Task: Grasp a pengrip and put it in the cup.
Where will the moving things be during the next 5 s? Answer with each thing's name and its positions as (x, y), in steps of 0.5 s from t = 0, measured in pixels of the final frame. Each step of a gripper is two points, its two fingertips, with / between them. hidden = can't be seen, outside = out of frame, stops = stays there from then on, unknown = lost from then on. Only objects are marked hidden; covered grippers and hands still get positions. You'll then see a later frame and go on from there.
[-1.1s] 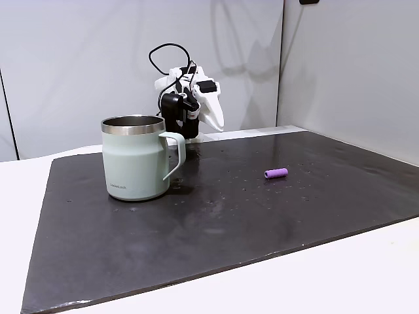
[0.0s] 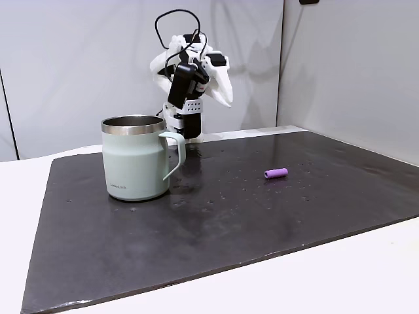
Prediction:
purple pen grip: (276, 173) (276, 173) (276, 173) (276, 173) (275, 173) (270, 169) (271, 115) (224, 79) hidden hidden hidden
white robot gripper: (231, 103)/(230, 107) (255, 85)/(242, 97) (268, 117)/(254, 119) (282, 153)/(264, 147) (286, 174)/(270, 165) (274, 172)/(268, 167) (276, 116)/(269, 114) (228, 79)/(222, 79) (193, 69)/(193, 75) (161, 65)/(169, 79) (130, 61)/(145, 84)

